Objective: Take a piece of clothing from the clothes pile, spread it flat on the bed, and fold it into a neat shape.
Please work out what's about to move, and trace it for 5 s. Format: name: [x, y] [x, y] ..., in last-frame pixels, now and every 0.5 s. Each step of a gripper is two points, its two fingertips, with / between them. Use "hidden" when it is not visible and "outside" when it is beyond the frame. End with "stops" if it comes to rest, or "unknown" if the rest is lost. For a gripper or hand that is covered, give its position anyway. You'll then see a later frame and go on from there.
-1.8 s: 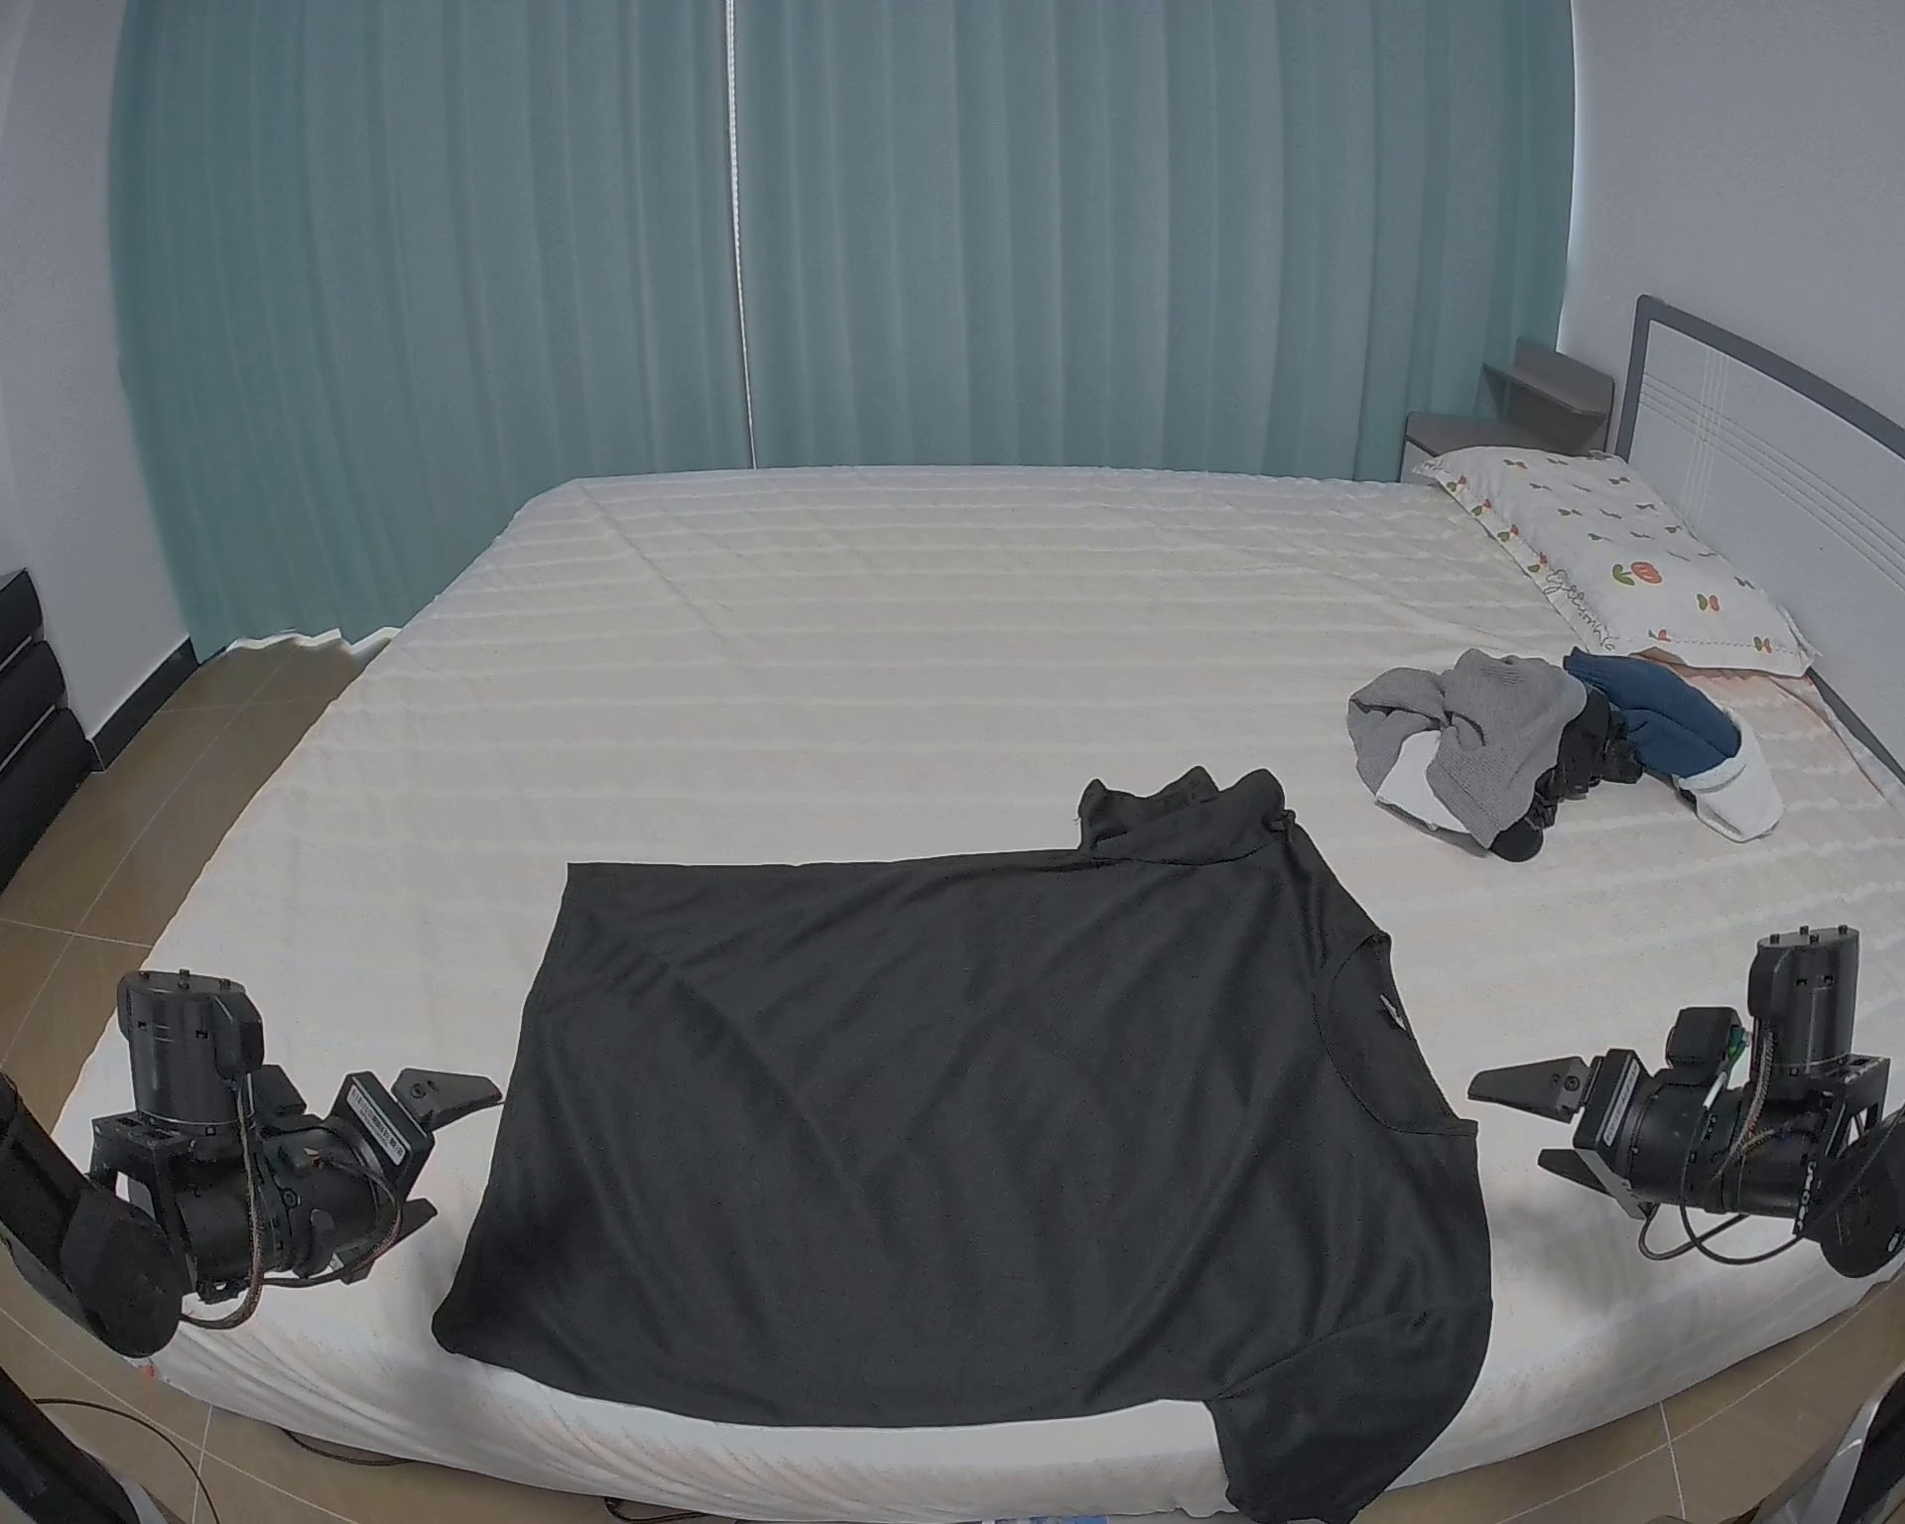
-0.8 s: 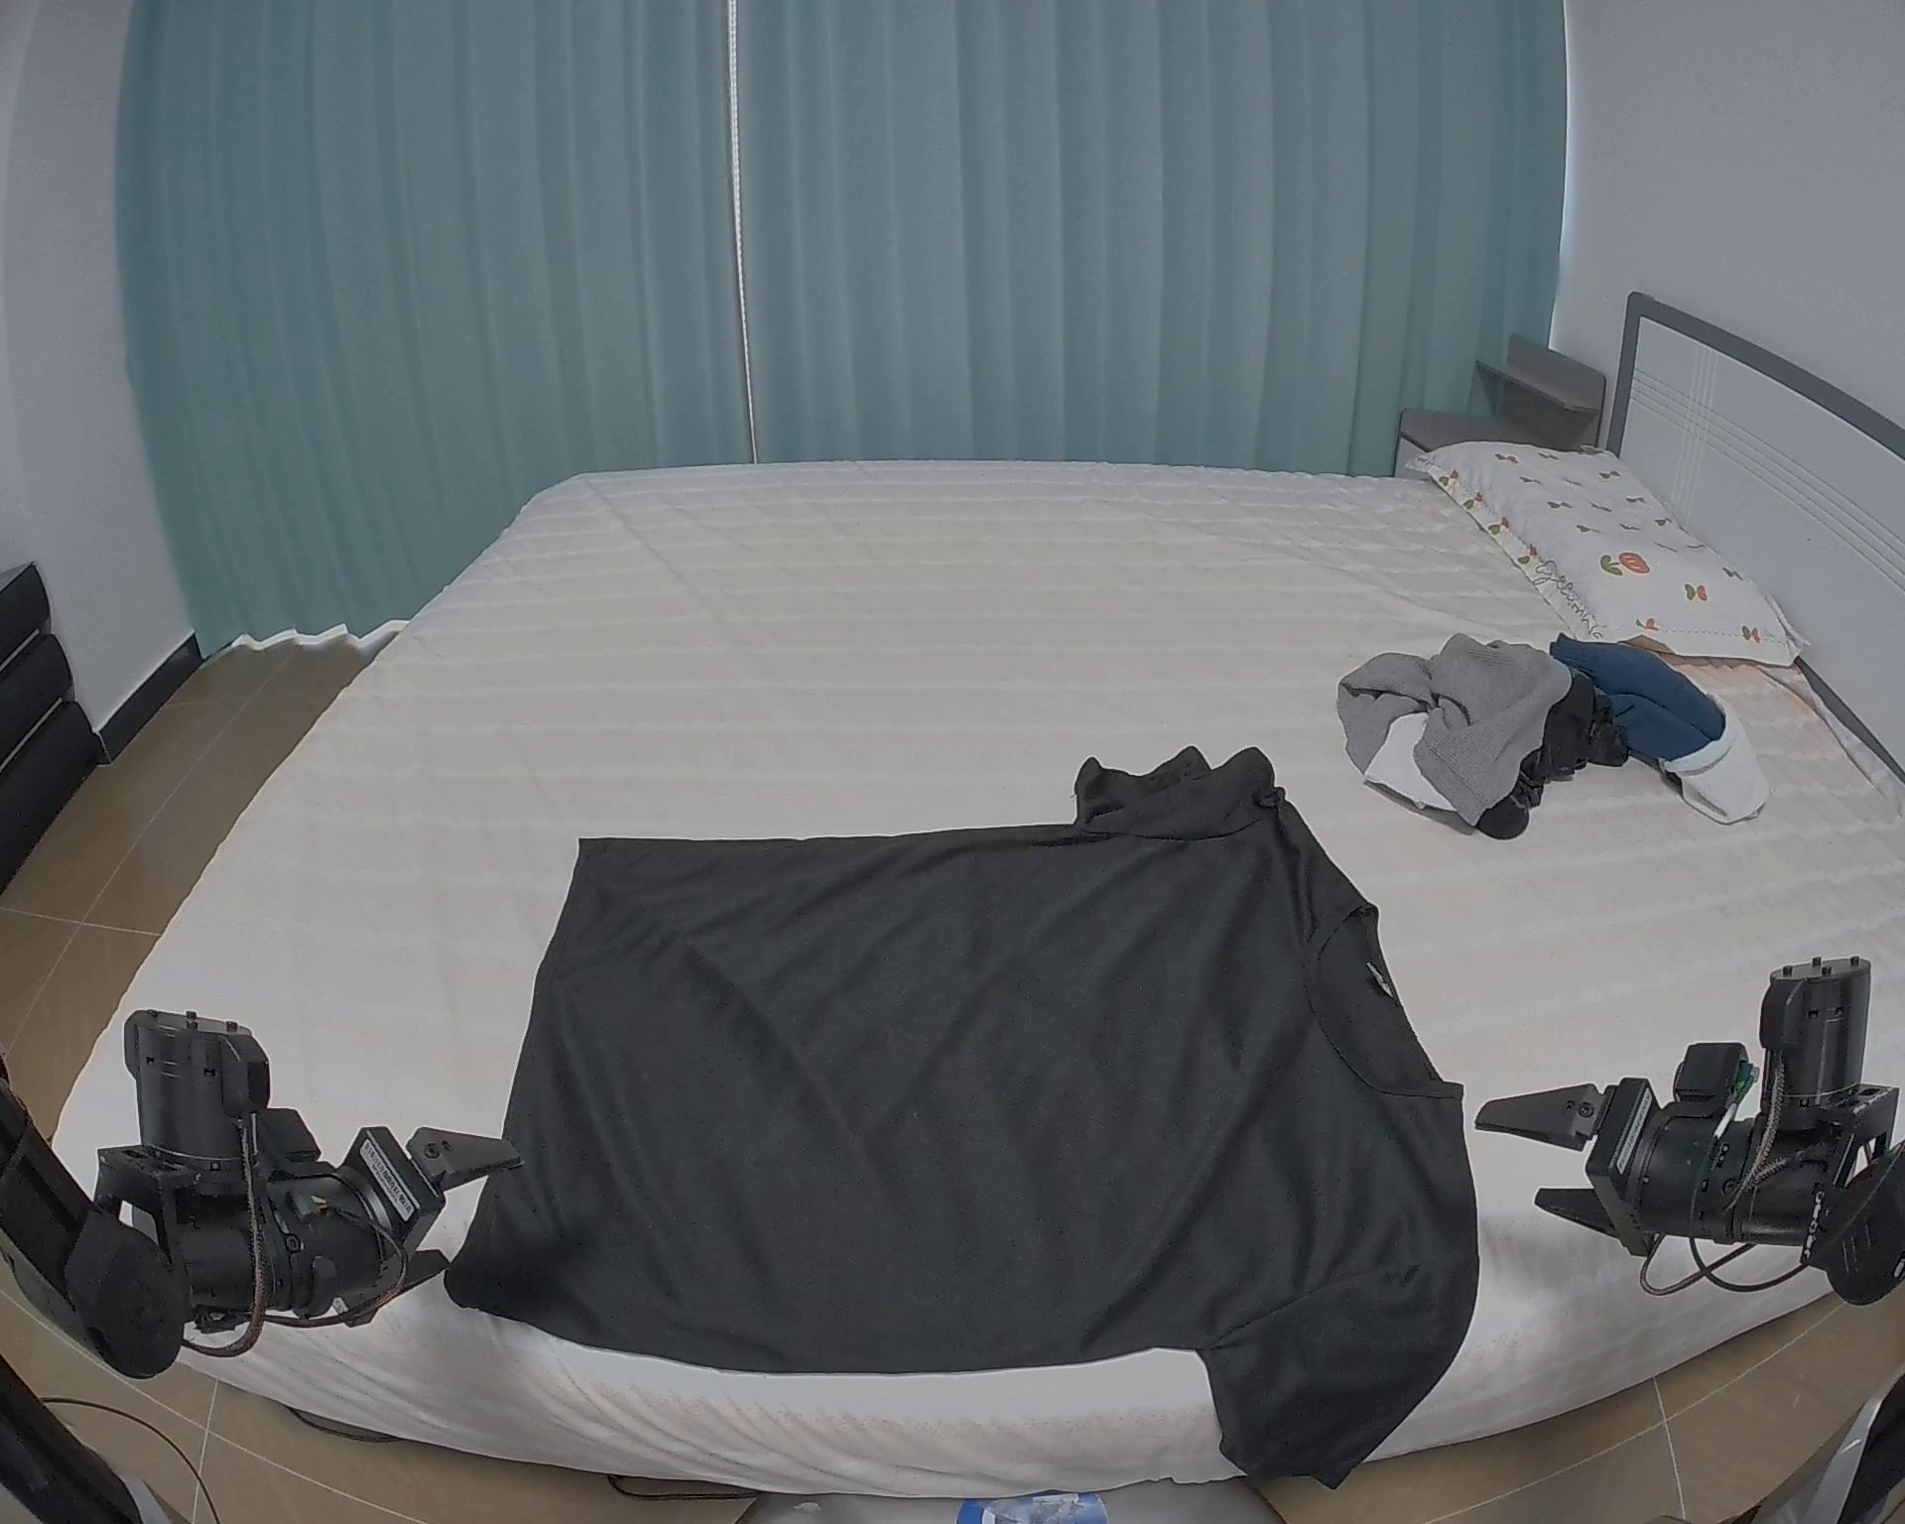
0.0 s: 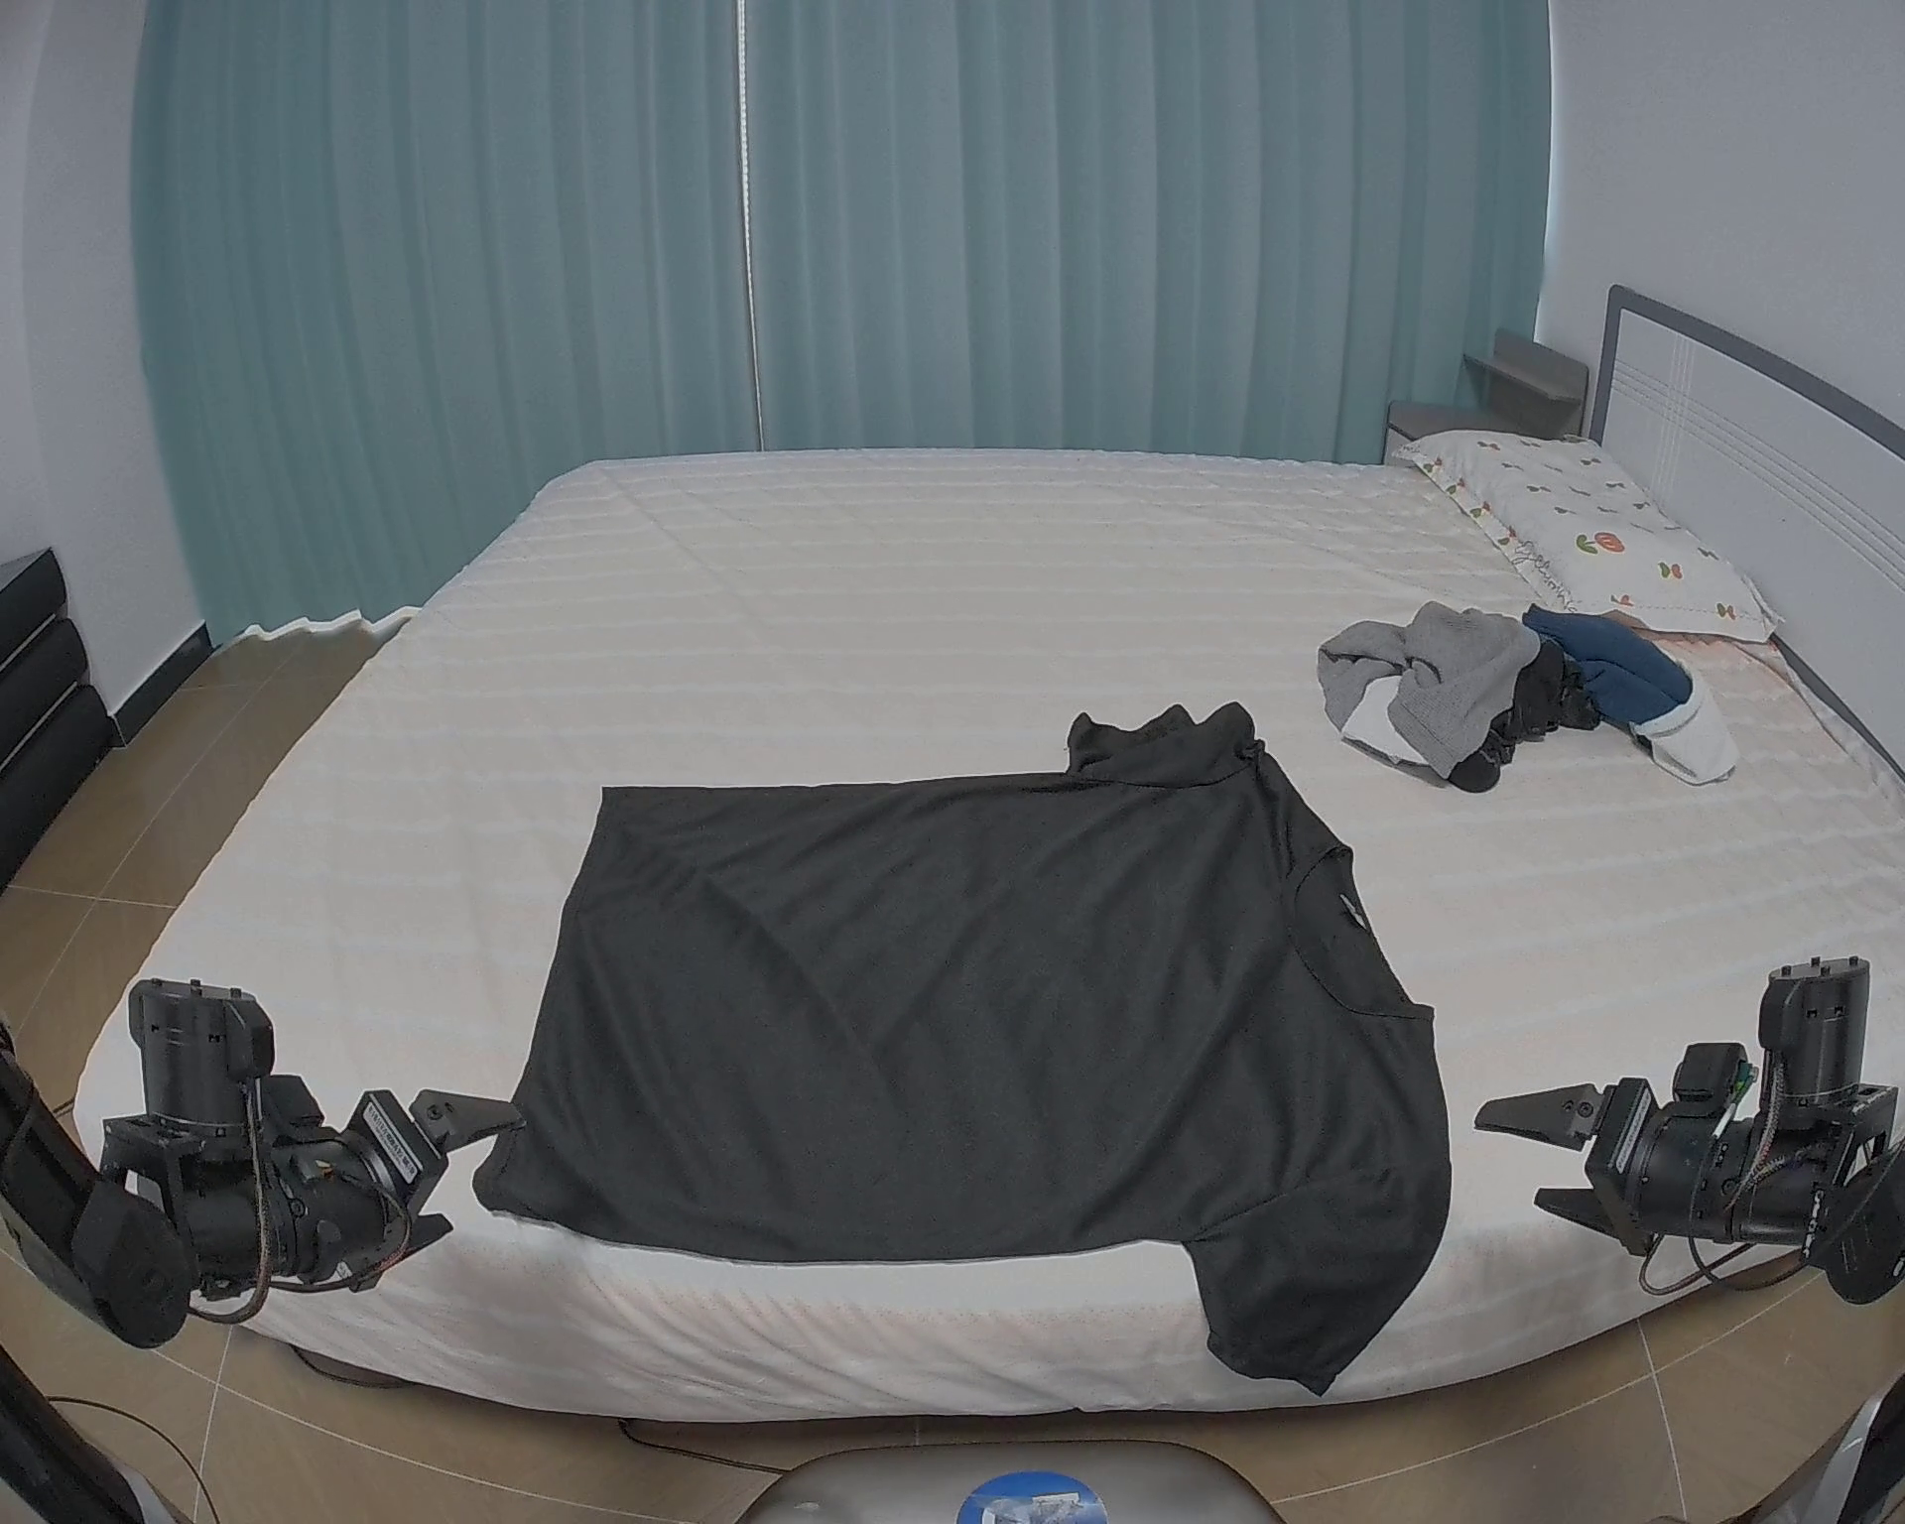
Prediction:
robot's left gripper: [446, 1217]/[515, 1115] [451, 1198]/[525, 1114] [484, 1204]/[562, 1126] [503, 1209]/[587, 1139] [502, 1203]/[581, 1120] [534, 1169]/[538, 1164] [510, 1185]/[515, 1179] stops
robot's right gripper: [1487, 1102]/[1543, 1182] [1483, 1104]/[1540, 1184] [1471, 1120]/[1530, 1198] [1469, 1127]/[1528, 1204] [1465, 1131]/[1525, 1207] [1464, 1134]/[1525, 1209] [1447, 1130]/[1514, 1200] [1414, 1096]/[1494, 1155] [1412, 1087]/[1441, 1108] [1410, 1016]/[1415, 1019] [1384, 1002]/[1458, 1060]

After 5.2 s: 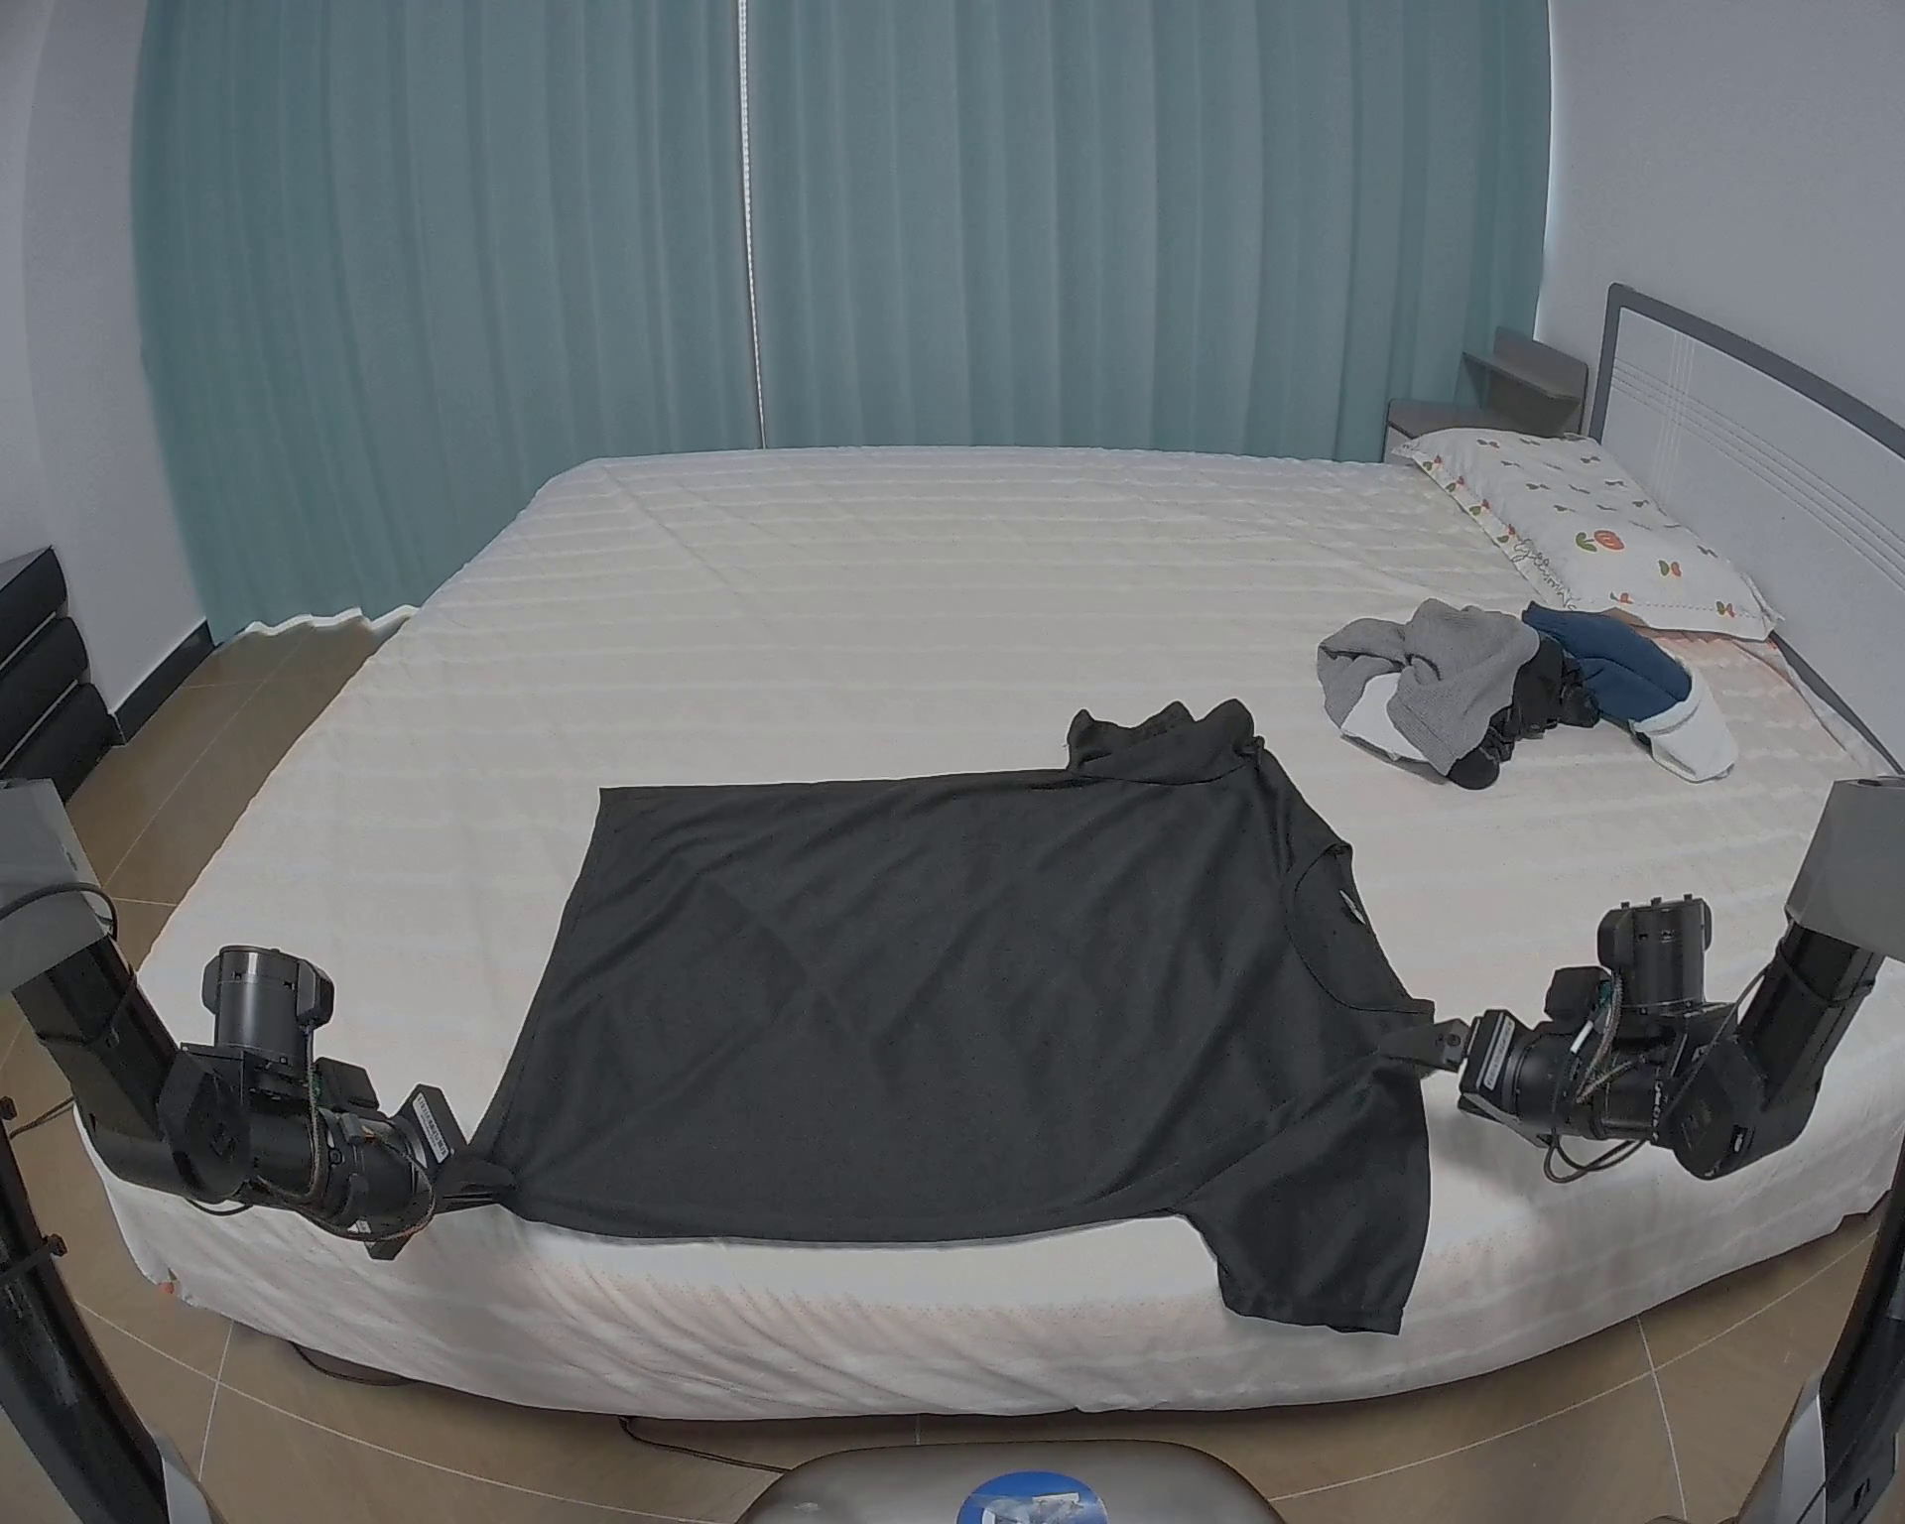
black T-shirt: [988, 1003] [988, 1003] [988, 1003] [988, 1003] [990, 1010] [994, 1023] [1002, 1054] [1015, 1083] [1015, 1101] [1018, 1098] [1013, 1050]
robot's left gripper: [508, 1190]/[512, 1185] [507, 1190]/[512, 1185] [507, 1191]/[512, 1185] [507, 1191]/[512, 1185] [493, 1192]/[497, 1187] [461, 1223]/[467, 1220] [481, 1264]/[488, 1261] [484, 1289]/[491, 1287] [478, 1328]/[486, 1327] [474, 1279]/[482, 1277] [489, 1089]/[496, 1085]
robot's right gripper: [1390, 1043]/[1468, 1094] [1389, 1131]/[1469, 1146] [1345, 1151]/[1426, 1160] [1417, 1167]/[1425, 1168] [1458, 1180]/[1462, 1181] [1490, 1218]/[1494, 1219] [1523, 1252]/[1528, 1253] [1568, 1290]/[1573, 1289] [1585, 1285]/[1590, 1285] [1596, 1263]/[1600, 1262] [1583, 1122]/[1587, 1122]

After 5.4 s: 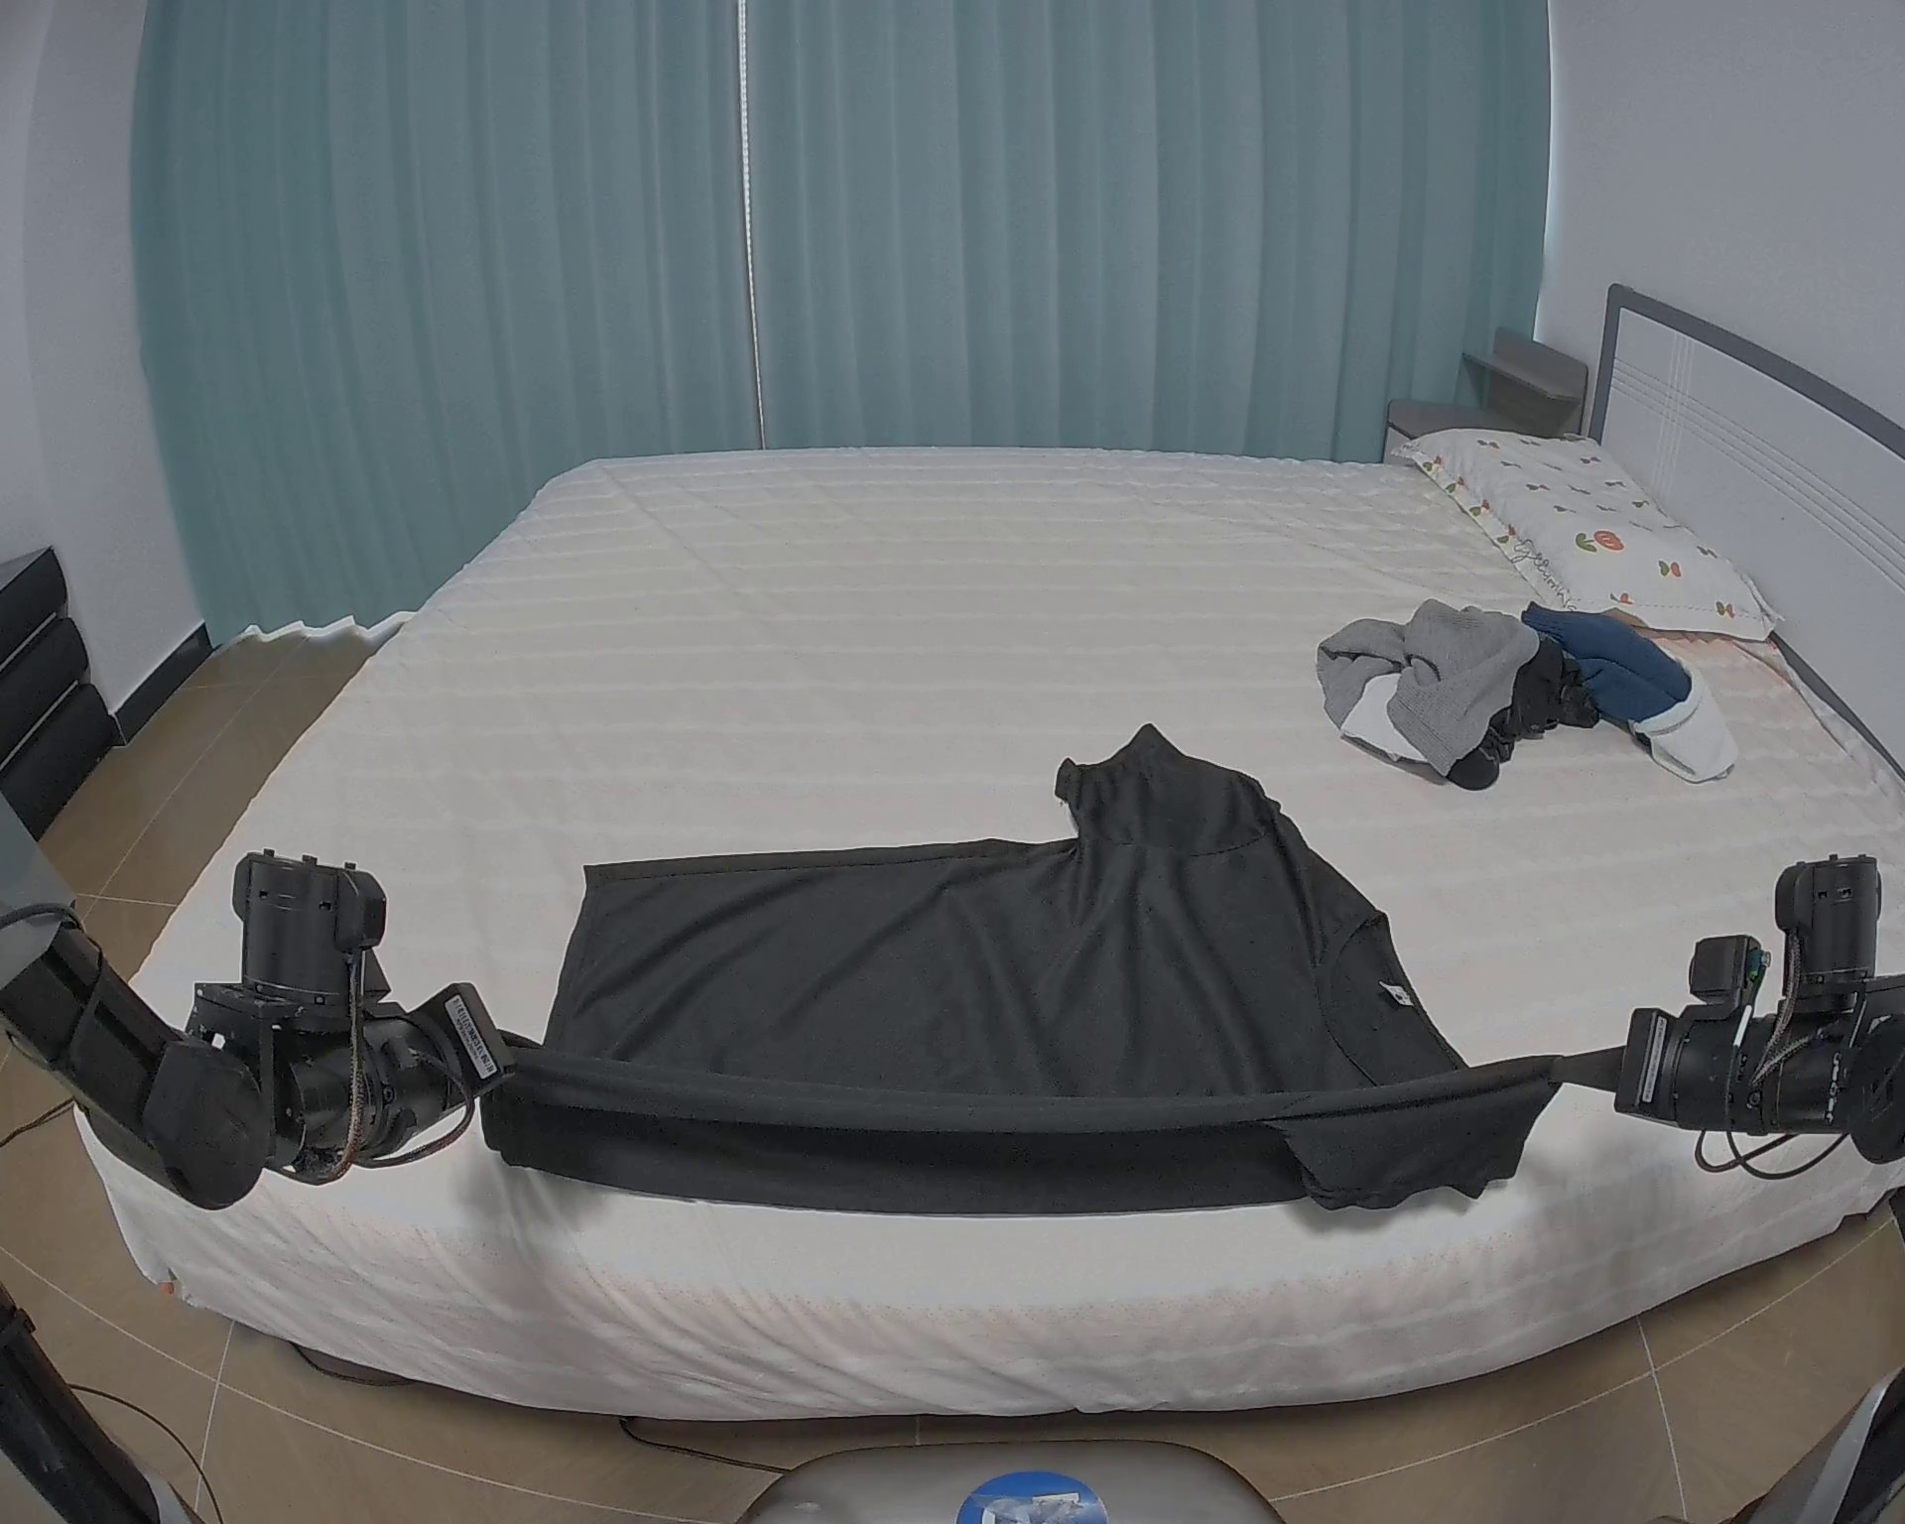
robot's left gripper: [488, 1059]/[495, 1055] [515, 1054]/[522, 1050] [534, 1056]/[540, 1052] [535, 1046]/[541, 1041] [498, 1068]/[505, 1063] [481, 1101]/[488, 1096] [498, 1081]/[504, 1076] [522, 1021]/[528, 1015] [515, 1029]/[521, 1023] [539, 1022]/[545, 1016] [554, 1025]/[562, 1019]
robot's right gripper: [1561, 1053]/[1565, 1055] [1530, 1034]/[1534, 1035] [1478, 1010]/[1482, 1012] [1481, 980]/[1485, 982] [1553, 1002]/[1557, 1004] [1583, 1070]/[1588, 1071] [1579, 1065]/[1584, 1066] [1525, 994]/[1529, 996] [1509, 990]/[1513, 991] [1488, 977]/[1492, 979] [1467, 979]/[1471, 980]

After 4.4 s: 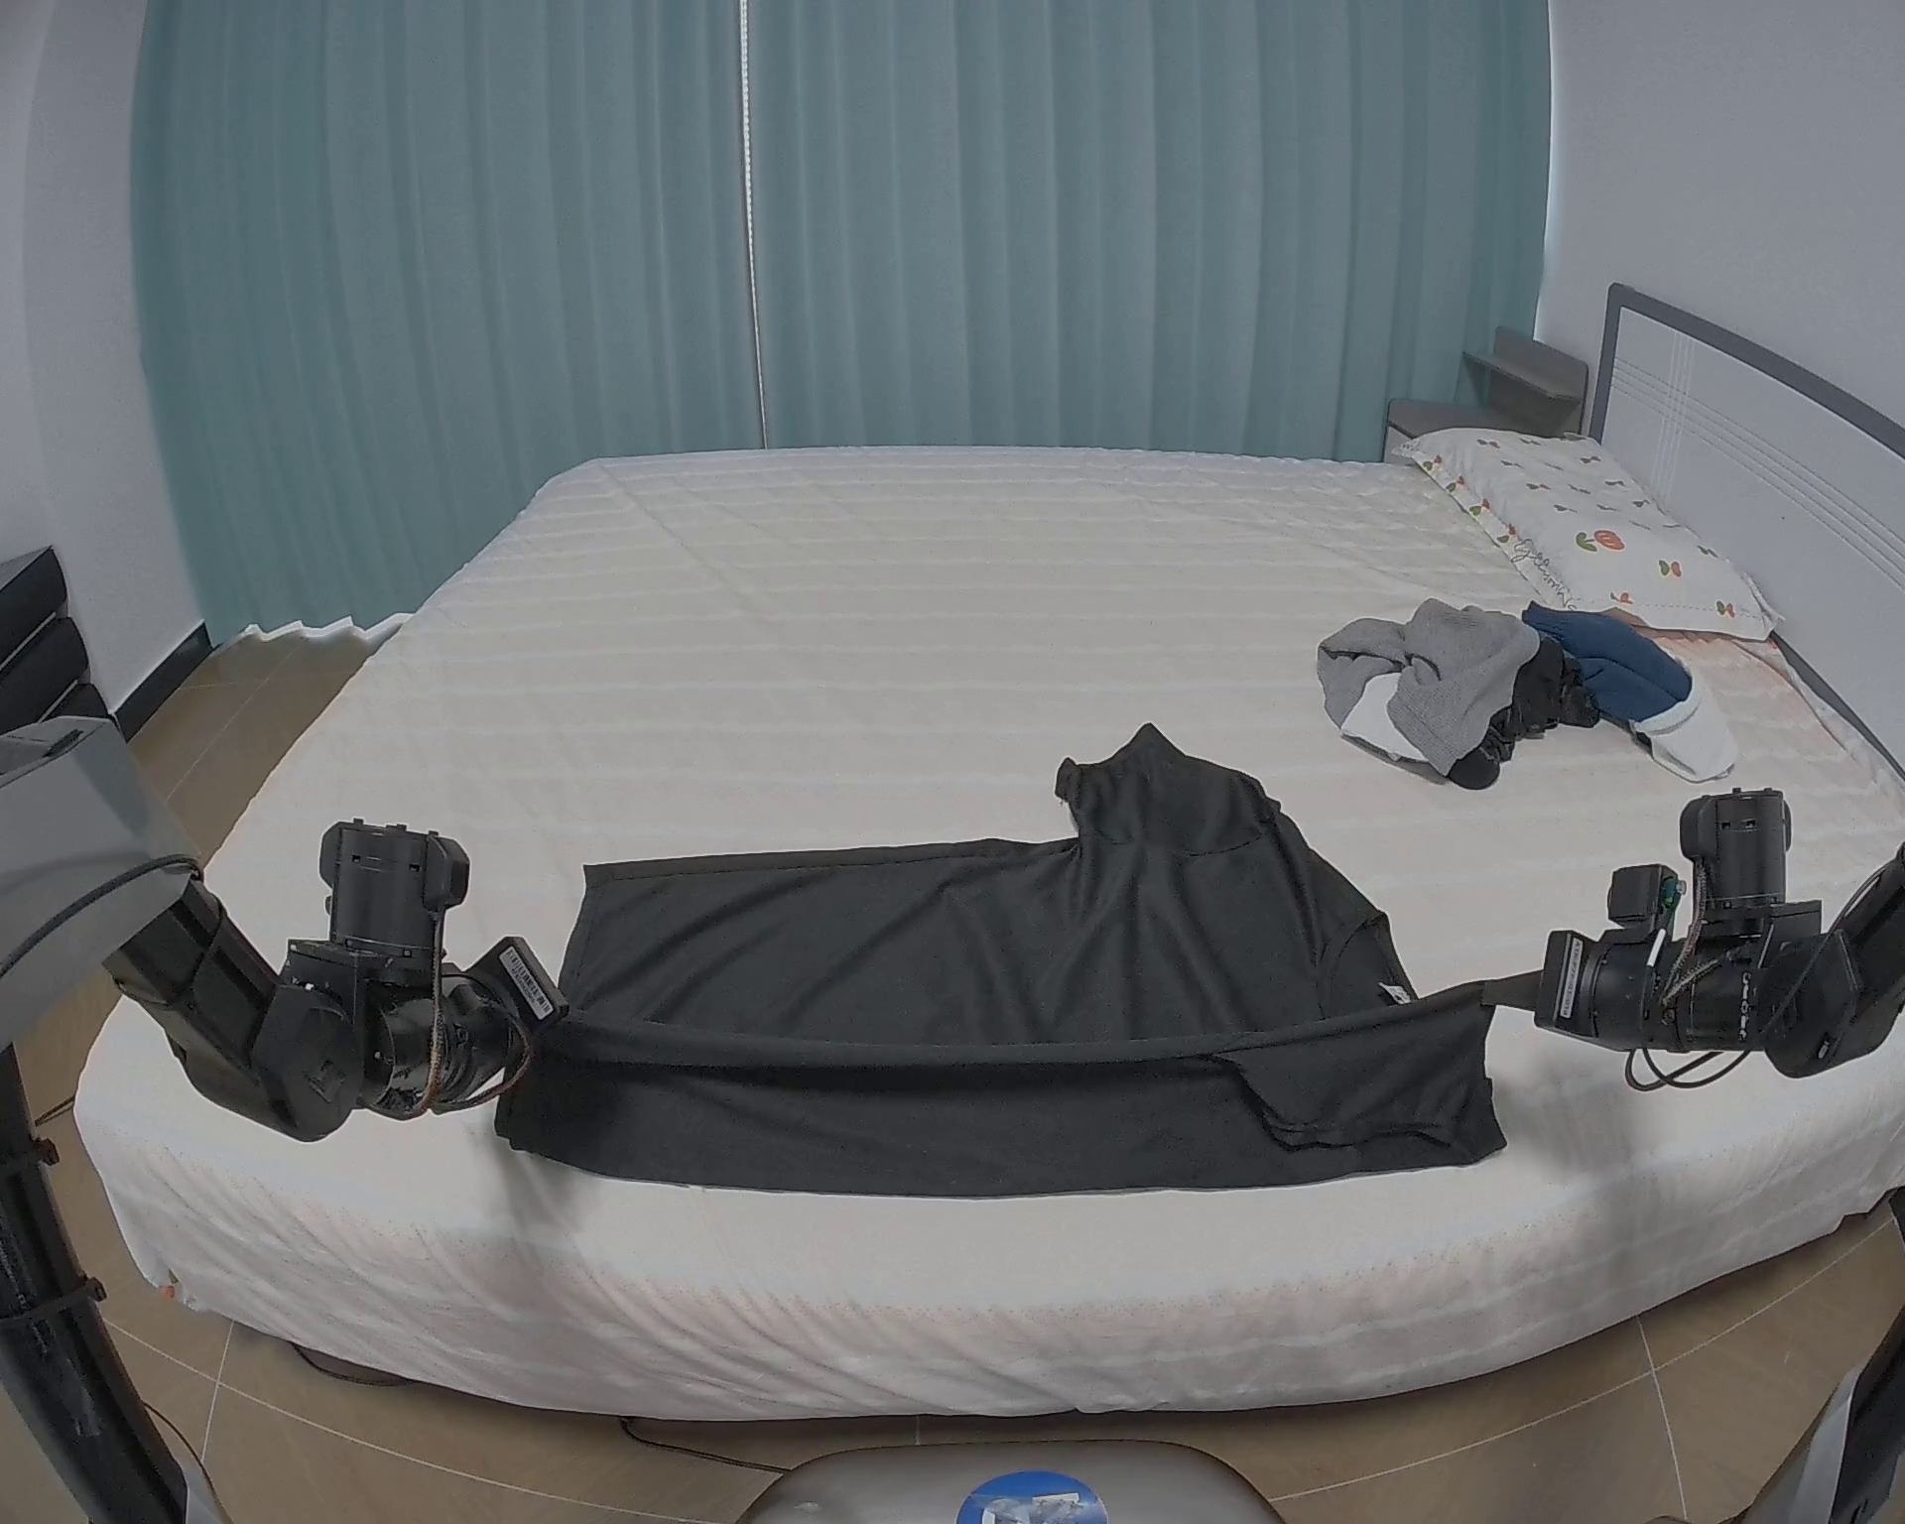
black T-shirt: [1000, 1003] [1000, 1003] [998, 1002] [995, 1001] [992, 1000] [978, 1017] [967, 1039] stops
robot's left gripper: [534, 1020]/[540, 1015] [553, 1026]/[559, 1021] [518, 1054]/[607, 966] [470, 1040]/[548, 934] [484, 1082]/[558, 967] [496, 1090]/[570, 973] [513, 1098]/[588, 982] [560, 1125]/[639, 1019] [548, 1071]/[617, 964] [502, 1039]/[561, 927] [471, 1023]/[549, 927]
robot's right gripper: [1493, 979]/[1498, 981] [1471, 978]/[1476, 979] [1420, 964]/[1501, 1000] [1468, 969]/[1534, 1036] [1491, 952]/[1531, 1047] [1478, 976]/[1519, 1070] [1472, 983]/[1513, 1077] [1466, 991]/[1509, 1084] [1462, 1001]/[1506, 1092] stops

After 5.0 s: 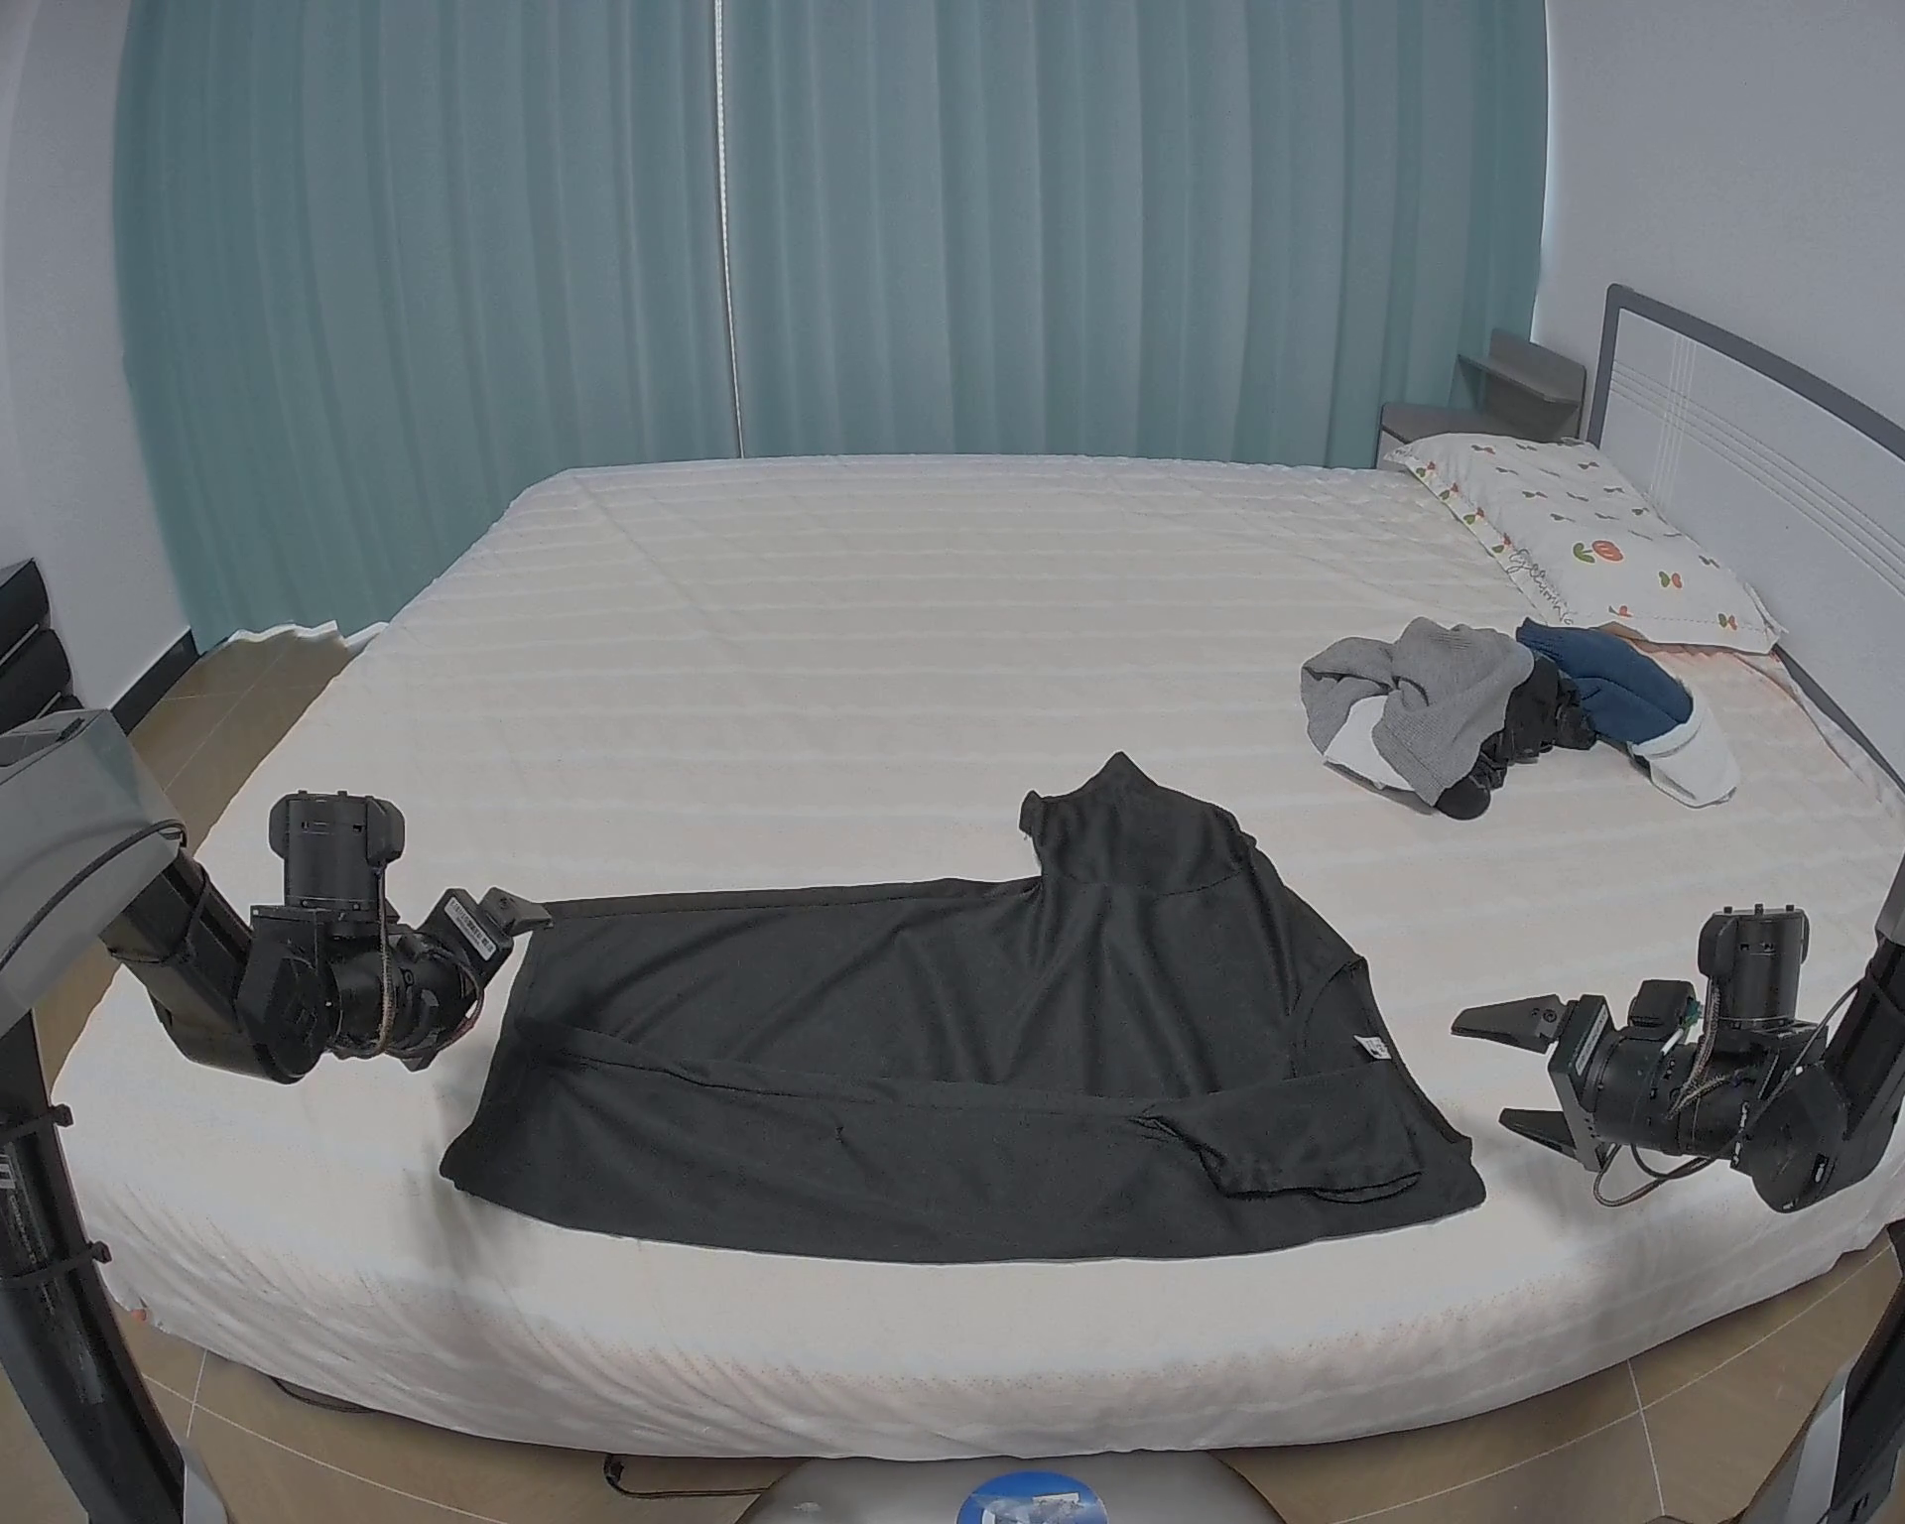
robot's left gripper: [471, 1023]/[549, 927] [510, 1056]/[596, 972] [533, 1028]/[542, 1020] [517, 1016]/[522, 1012] [510, 1013]/[516, 1009] [509, 1009]/[515, 1005] [480, 1043]/[566, 971] [510, 1053]/[582, 988] [519, 1035]/[524, 1031] [497, 1029]/[503, 1026] [472, 1041]/[478, 1038]
robot's right gripper: [1464, 1011]/[1508, 1102] [1465, 1008]/[1510, 1100] [1469, 989]/[1513, 1079] [1370, 995]/[1439, 1059] [1320, 1019]/[1396, 1069] [1381, 1056]/[1385, 1058] [1381, 1043]/[1385, 1045] [1383, 1045]/[1387, 1047] [1389, 1047]/[1393, 1049] [1407, 1032]/[1411, 1034] [1443, 1028]/[1447, 1031]

